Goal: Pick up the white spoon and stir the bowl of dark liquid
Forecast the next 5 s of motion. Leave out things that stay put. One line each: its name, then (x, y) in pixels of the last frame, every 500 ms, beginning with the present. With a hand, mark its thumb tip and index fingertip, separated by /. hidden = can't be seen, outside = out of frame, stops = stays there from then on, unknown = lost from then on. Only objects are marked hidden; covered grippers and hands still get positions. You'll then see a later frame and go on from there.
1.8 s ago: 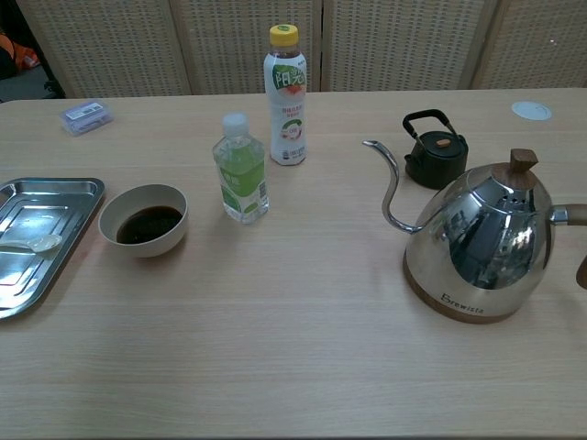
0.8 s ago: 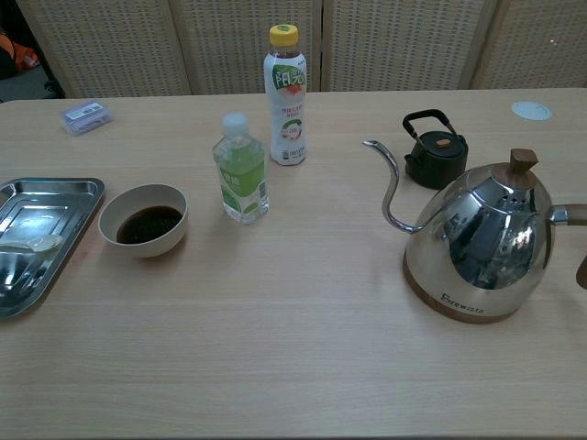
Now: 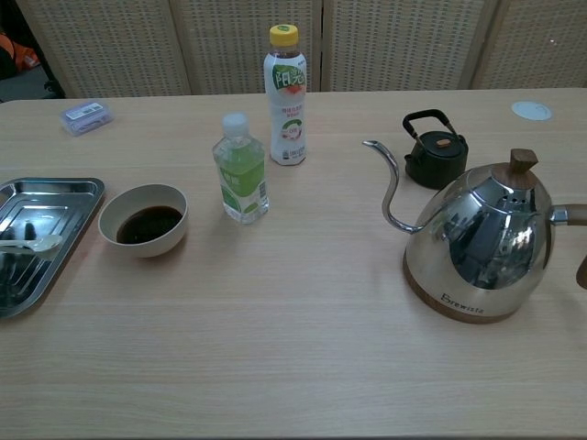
white plastic spoon: (25, 244) (25, 244) (25, 244) (25, 244) (25, 242) (22, 242) (19, 244) (7, 222) (15, 190) (28, 157) (97, 163)

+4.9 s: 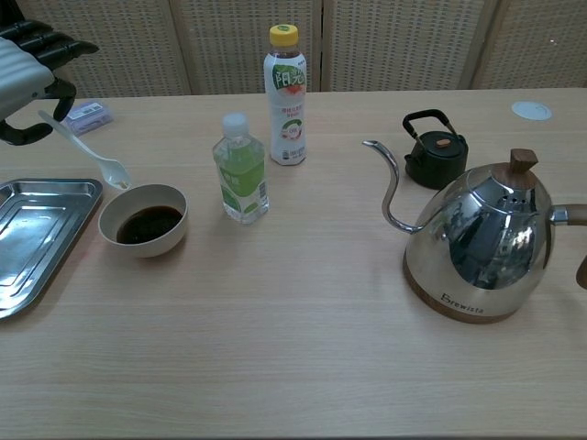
white plastic spoon: (93, 156) (114, 191) (142, 199) (152, 199) (153, 196) (144, 199) (154, 207) (155, 200) (144, 201) (161, 213) (160, 203)
five-fingered robot hand: (50, 127)/(58, 117) (83, 157)/(92, 150) (112, 163)/(122, 156) (126, 165)/(134, 159) (126, 161)/(136, 155) (118, 161)/(127, 156) (133, 167)/(142, 162) (130, 159)/(140, 154) (120, 156)/(131, 152) (145, 169)/(156, 164) (140, 163)/(150, 158)

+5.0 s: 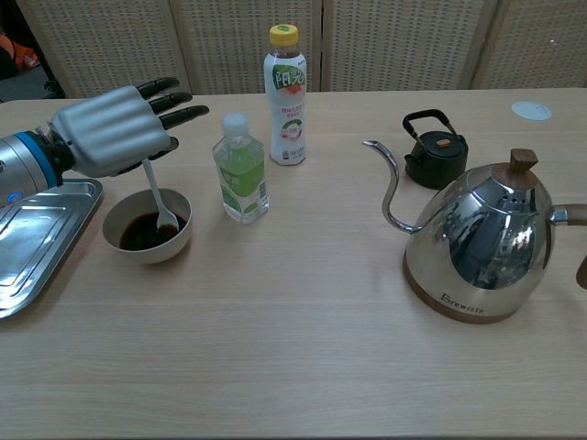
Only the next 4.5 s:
white plastic spoon: (160, 203) (148, 213) (162, 212) (158, 207) (159, 213) (163, 216) (158, 216) stops
five-fingered robot hand: (140, 163)/(150, 158) (130, 171)/(141, 167) (144, 171)/(154, 166) (137, 166)/(147, 162) (136, 173)/(146, 167) (137, 176)/(147, 170) (127, 179)/(147, 167) (106, 174)/(138, 144) (83, 162)/(120, 115) outside

